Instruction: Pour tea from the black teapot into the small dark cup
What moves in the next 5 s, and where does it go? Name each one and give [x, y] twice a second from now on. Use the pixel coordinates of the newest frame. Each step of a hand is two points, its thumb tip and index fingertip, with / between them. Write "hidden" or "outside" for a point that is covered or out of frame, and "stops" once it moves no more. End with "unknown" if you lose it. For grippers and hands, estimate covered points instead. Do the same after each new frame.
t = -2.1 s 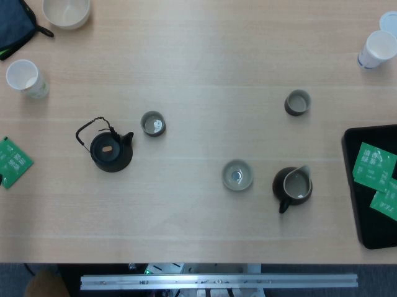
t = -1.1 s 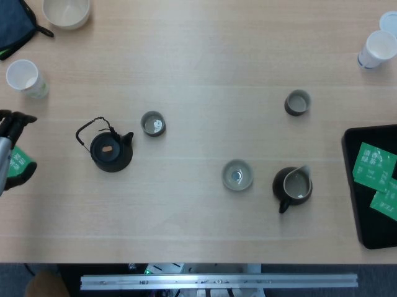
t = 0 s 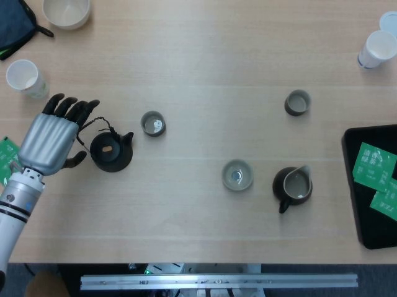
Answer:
black teapot: [110, 149] [110, 149] [110, 149] [110, 149] [115, 149] [125, 150] [125, 150] [125, 150] [125, 150] [126, 151] [127, 159]
five-fingered robot hand: [85, 153]/[99, 101] [85, 148]/[103, 98] [83, 144]/[103, 97] [74, 144]/[94, 96] [85, 137]/[106, 91] [94, 128]/[117, 82] [86, 131]/[97, 93] [119, 132]/[107, 101] [131, 129]/[111, 107] [138, 135]/[117, 119] [144, 144]/[123, 129]

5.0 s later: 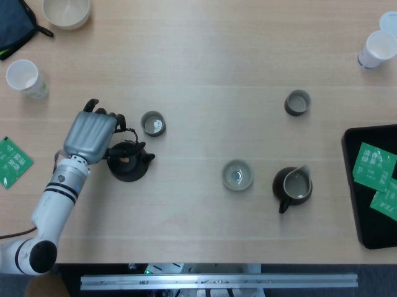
black teapot: [127, 159] [128, 167] [129, 168] [130, 170] [129, 173] [128, 184] [127, 181] [123, 173] [119, 161] [107, 143] [93, 130]
five-fingered robot hand: [144, 144]/[123, 129] [148, 155]/[126, 140] [152, 163]/[128, 147] [156, 167]/[131, 152] [156, 168]/[131, 155] [157, 177]/[132, 163] [157, 178]/[131, 165] [156, 175]/[130, 163] [154, 161]/[127, 150] [144, 136]/[115, 128] [128, 122]/[101, 112]

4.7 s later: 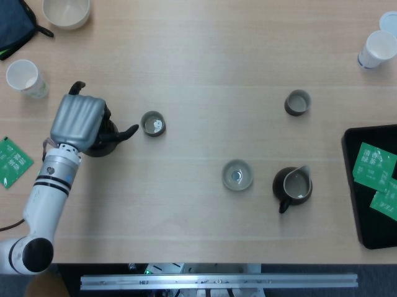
black teapot: [99, 136] [90, 126] [97, 126] [105, 125] [115, 120] [121, 115] [119, 111] [117, 109] [115, 108] [113, 107] [110, 105]
five-fingered robot hand: [137, 126]/[107, 119] [122, 119]/[96, 108] [125, 113]/[103, 106] [128, 109]/[112, 105] [138, 112]/[126, 106] [147, 108]/[137, 104] [149, 107]/[140, 104] [148, 104]/[140, 104] [148, 104]/[140, 104] [147, 104]/[139, 105] [144, 104]/[138, 105]

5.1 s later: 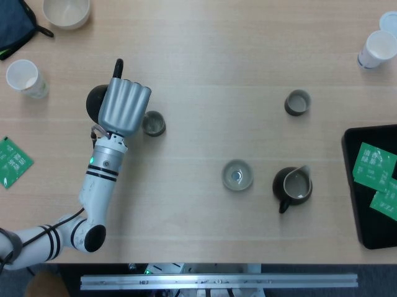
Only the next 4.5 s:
black teapot: [110, 105] [110, 106] [116, 109] [112, 110] [102, 114] [100, 119] stops
five-fingered robot hand: [144, 104]/[138, 105] [144, 105]/[136, 106] [147, 106]/[138, 105] [135, 102]/[126, 99] [118, 102]/[105, 99] [113, 108]/[96, 101] [115, 112]/[97, 103] [119, 112]/[109, 100] [109, 115]/[102, 82] [47, 139]/[40, 103]

